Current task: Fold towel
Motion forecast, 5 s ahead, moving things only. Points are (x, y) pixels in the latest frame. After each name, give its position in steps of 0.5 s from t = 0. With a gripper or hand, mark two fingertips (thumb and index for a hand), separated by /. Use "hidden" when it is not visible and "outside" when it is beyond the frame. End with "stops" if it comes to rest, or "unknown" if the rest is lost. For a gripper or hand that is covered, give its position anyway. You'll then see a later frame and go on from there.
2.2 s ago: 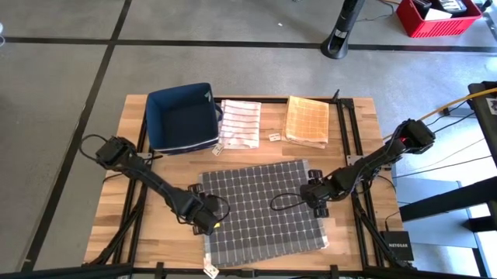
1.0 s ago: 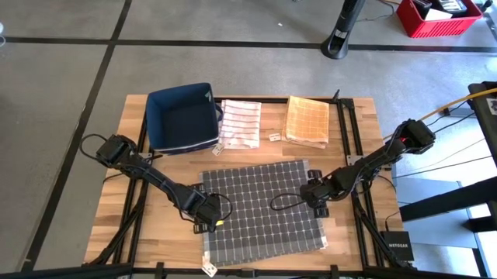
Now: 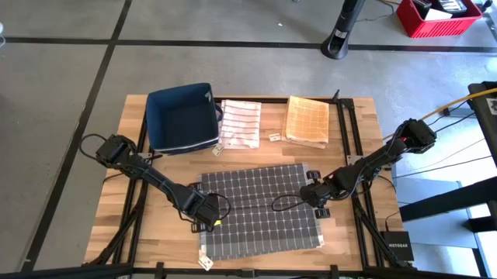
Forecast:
gray checked towel: (259, 211) (257, 208) (256, 202) (255, 193) (257, 196) (259, 189) (258, 178) (252, 190) (246, 201) stops
robot's left gripper: (202, 208)/(202, 210) (203, 206)/(203, 207) (196, 199)/(196, 199) (190, 183)/(190, 183) (195, 191)/(195, 191) (194, 194)/(194, 194) (199, 166)/(199, 166) (199, 220)/(199, 220) (190, 222)/(191, 225) (199, 211)/(202, 220) (192, 183)/(196, 192)
robot's right gripper: (309, 200)/(308, 197) (308, 197)/(308, 197) (306, 188)/(306, 188) (305, 171)/(305, 171) (311, 178)/(311, 178) (317, 193)/(317, 193) (312, 156)/(312, 156) (311, 207)/(311, 207) (317, 219)/(317, 213) (303, 209)/(303, 198) (288, 186)/(288, 176)

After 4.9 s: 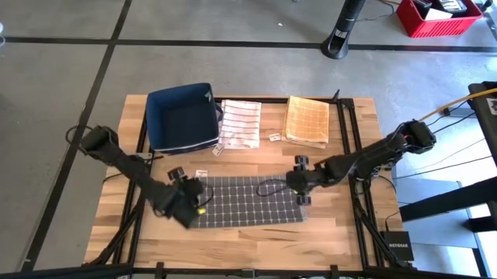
gray checked towel: (246, 201) (246, 201) (246, 202) (247, 203) (247, 203) (247, 204) (246, 204) (244, 194) (240, 178) (240, 172) (238, 171)
robot's left gripper: (194, 183)/(198, 192) (195, 179)/(197, 187) (194, 188)/(194, 196) (199, 194)/(198, 201) (199, 193)/(199, 199) (199, 193)/(199, 199) (197, 200)/(197, 200) (194, 178)/(194, 178) (190, 168)/(190, 168) (190, 163)/(190, 164) (196, 169)/(199, 175)
robot's right gripper: (290, 189)/(290, 179) (283, 182)/(283, 173) (286, 183)/(287, 174) (291, 187)/(291, 177) (296, 191)/(295, 183) (296, 189)/(295, 187) (294, 187)/(294, 187) (288, 166)/(288, 166) (288, 151)/(288, 151) (290, 144)/(291, 142) (289, 162)/(291, 152)

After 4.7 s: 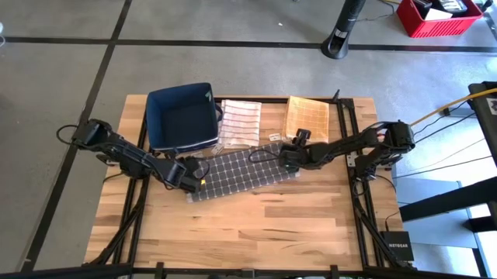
gray checked towel: (239, 171) (237, 170) (239, 182) (239, 186) (239, 186) (240, 186) (242, 188) (242, 188) (240, 186) (238, 184) (236, 184)
robot's left gripper: (188, 165)/(190, 169) (203, 177)/(206, 184) (192, 187)/(195, 193) (218, 181)/(220, 188) (247, 182)/(248, 189) (263, 182)/(263, 189) (267, 189)/(266, 196) (266, 189)/(266, 196) (266, 189)/(266, 196) (255, 186)/(254, 193) (246, 186)/(246, 193)
robot's right gripper: (290, 146)/(292, 140) (283, 169)/(284, 160) (282, 190)/(285, 181) (287, 188)/(290, 178) (295, 186)/(301, 181) (294, 184)/(300, 181) (288, 186)/(294, 183) (286, 185)/(289, 183) (276, 182)/(276, 181) (276, 178)/(276, 178) (270, 177)/(270, 177)

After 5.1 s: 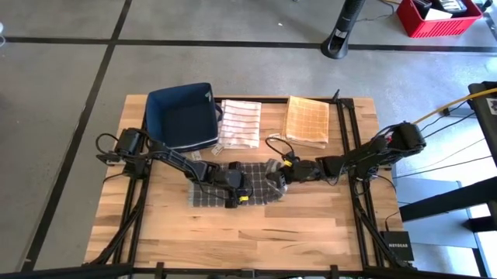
robot's left gripper: (247, 186)/(246, 193) (245, 185)/(245, 192) (223, 189)/(224, 196) (233, 191)/(233, 198) (207, 191)/(208, 198) (216, 192)/(217, 198) (216, 192)/(216, 198) (216, 192)/(216, 198) (215, 191)/(216, 198) (197, 194)/(199, 200) (214, 182)/(215, 189)
robot's right gripper: (267, 176)/(267, 176) (248, 176)/(248, 175) (249, 176)/(249, 176) (235, 178)/(235, 177) (235, 178)/(236, 177) (222, 184)/(223, 184) (221, 182)/(221, 181) (221, 184)/(221, 183) (218, 184)/(219, 183) (216, 188)/(219, 183) (226, 199)/(226, 191)

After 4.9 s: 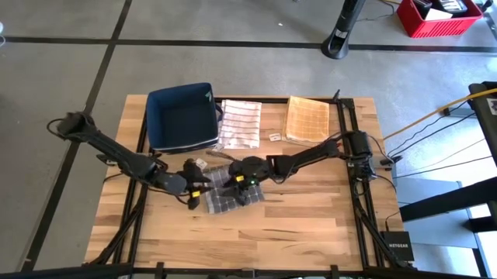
gray checked towel: (233, 188) (235, 186) (239, 187) (243, 188) (243, 189) (238, 194) (237, 196) (236, 188) (238, 164) (242, 130) (239, 125)
robot's left gripper: (211, 181)/(212, 188) (211, 184)/(213, 191) (222, 187)/(223, 194) (225, 172)/(228, 178) (225, 174)/(227, 181) (224, 175)/(227, 182) (225, 175)/(227, 182) (224, 175)/(226, 181) (216, 167)/(218, 174) (210, 159)/(213, 165) (210, 159)/(213, 166)
robot's right gripper: (220, 196)/(221, 189) (235, 201)/(235, 192) (264, 196)/(262, 187) (267, 172)/(269, 163) (259, 172)/(261, 167) (254, 180)/(256, 175) (252, 186)/(253, 180) (252, 180)/(252, 179) (248, 148)/(248, 148) (249, 112)/(249, 112) (241, 101)/(241, 101)

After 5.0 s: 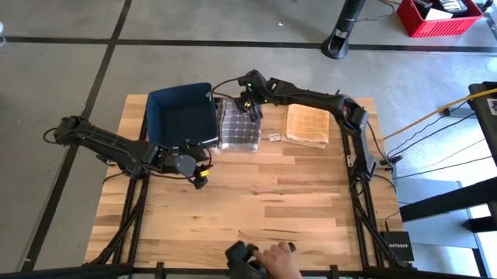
orange checked towel: (307, 122) (307, 122) (307, 122) (307, 122) (305, 125) (297, 139) (287, 162) (277, 185) stops
human hand: (257, 267)/(253, 251) (252, 257)/(253, 243) (258, 269)/(256, 246) outside outside outside outside outside outside outside outside
robot's right gripper: (241, 101)/(241, 101) (240, 99)/(240, 98) (247, 101)/(246, 92) (287, 134)/(289, 127) (290, 136)/(294, 130) (285, 161)/(288, 155) (271, 196)/(273, 189) (262, 202)/(261, 193) (279, 164)/(278, 152) (274, 166)/(271, 155) (271, 171)/(269, 165)

